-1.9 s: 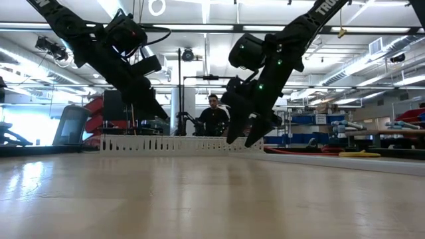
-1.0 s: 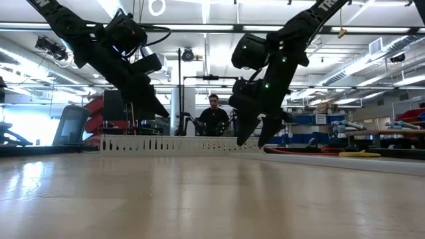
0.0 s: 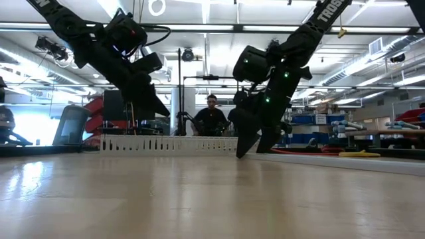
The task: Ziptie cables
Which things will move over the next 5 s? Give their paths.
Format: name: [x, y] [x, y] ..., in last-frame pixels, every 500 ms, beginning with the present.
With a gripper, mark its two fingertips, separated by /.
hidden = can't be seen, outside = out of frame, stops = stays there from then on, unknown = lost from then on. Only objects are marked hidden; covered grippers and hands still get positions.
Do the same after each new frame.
white slotted cable duct with wires: [181, 146] [181, 146] [181, 146] [181, 146] [181, 146] [179, 144] [169, 136] [156, 127] [157, 139] [157, 147] [157, 147]
long white duct cover: [335, 162] [337, 161] [338, 161] [343, 161] [351, 162] [357, 162] stops
robot's left gripper: [169, 114]/[169, 114] [175, 106]/[176, 106] [191, 47]/[195, 46] [217, 99]/[219, 99] [230, 128]/[233, 131] [230, 141]/[230, 142] [199, 141]/[198, 141] [181, 122]/[180, 122] [187, 127]/[182, 127] [218, 112]/[213, 112] [191, 89]/[189, 88]
robot's right gripper: [245, 167]/[263, 165] [250, 168]/[261, 166] [253, 170]/[264, 167] [262, 174]/[272, 170] [298, 166]/[308, 163] [308, 166]/[319, 164] [310, 167]/[319, 163] stops

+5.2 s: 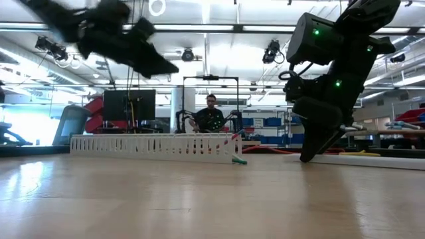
robot's left gripper: [180, 70]/[179, 67] [188, 77]/[183, 77] [208, 94]/[197, 93] [214, 103]/[200, 100] [218, 98]/[203, 94] [213, 117]/[196, 111] [226, 130]/[207, 130] [232, 140]/[216, 142] [231, 145]/[216, 149] [229, 148]/[214, 151] [228, 148]/[215, 151]
robot's right gripper: [312, 164]/[319, 160] [308, 164]/[316, 160] [304, 162]/[313, 160] [304, 162]/[313, 160] [303, 162]/[312, 160] [303, 162]/[312, 161] [304, 162]/[312, 161] [303, 162]/[311, 161] [297, 159]/[305, 160] stops

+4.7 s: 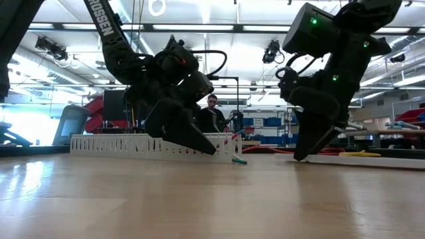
long white duct cover: [356, 161] [356, 161] [347, 150] [343, 145] [340, 142] [337, 138] [337, 138] [337, 139] [335, 137] [336, 139] [336, 140]
robot's left gripper: [229, 148]/[213, 152] [227, 148]/[216, 151] [227, 148]/[217, 150] [227, 148]/[216, 150] [229, 145]/[219, 147] [232, 143]/[222, 144] [232, 142]/[224, 145] [233, 141]/[225, 144] [234, 140]/[227, 142] [232, 143]/[224, 145] [231, 144]/[224, 146]
robot's right gripper: [297, 159]/[305, 159] [297, 158]/[304, 159] [283, 149]/[290, 152] [250, 117]/[255, 125] [253, 123]/[257, 132] [255, 127]/[259, 134] [257, 127]/[259, 134] [258, 129]/[258, 133] [252, 125]/[253, 129] [251, 122]/[251, 127] [240, 109]/[241, 116]

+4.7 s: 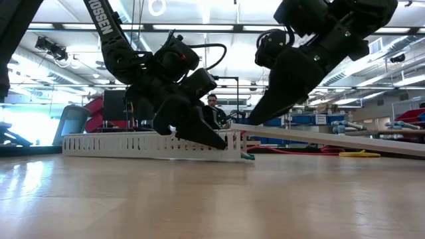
white slotted cable duct with wires: [155, 145] [155, 145] [154, 145] [153, 146] [153, 144] [148, 146] stops
robot's left gripper: [232, 144]/[225, 146] [231, 145]/[224, 147] [231, 144]/[224, 146] [230, 146]/[223, 148] [234, 140]/[228, 143] [227, 147]/[223, 153] [222, 146]/[218, 150] [209, 153]/[202, 156] [213, 150]/[206, 153] [211, 152]/[204, 155] [210, 153]/[203, 156]
robot's right gripper: [249, 120]/[249, 124] [241, 113]/[243, 117] [249, 123]/[249, 123] [219, 125]/[219, 125] [223, 122]/[223, 122] [221, 105]/[221, 105] [230, 114]/[230, 114] [230, 118]/[230, 118] [232, 120]/[232, 120] [233, 121]/[233, 121] [233, 112]/[233, 112]

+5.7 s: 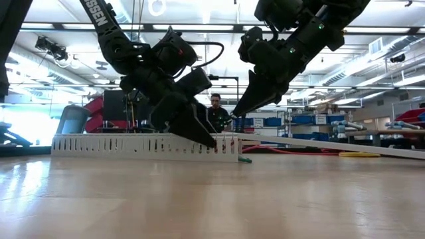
robot's right gripper: [234, 113]/[234, 113] [237, 116]/[237, 116] [251, 128]/[251, 128] [249, 126]/[249, 127] [251, 130]/[253, 131] [266, 146]/[268, 147] [263, 144]/[264, 144] [263, 144]/[264, 144] [258, 140]/[259, 140] [257, 137]/[257, 140] [264, 142]/[263, 144]

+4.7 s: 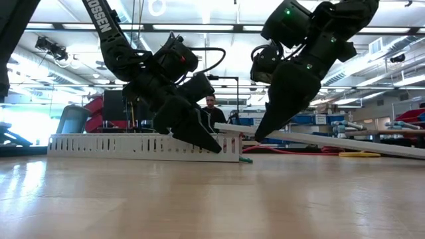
long white duct cover: [327, 141] [331, 143] [331, 141] [331, 141] [333, 142] [332, 128] [332, 125] [335, 141] [338, 158] [339, 164] [339, 164]
robot's right gripper: [257, 136]/[256, 139] [263, 142]/[263, 144] [263, 137]/[263, 138] [264, 138]/[264, 139] [268, 140]/[267, 142] [264, 140]/[264, 142] [258, 123]/[258, 127] [255, 112]/[255, 117] [248, 82]/[248, 89] [265, 105]/[267, 109] [298, 128]/[300, 131]

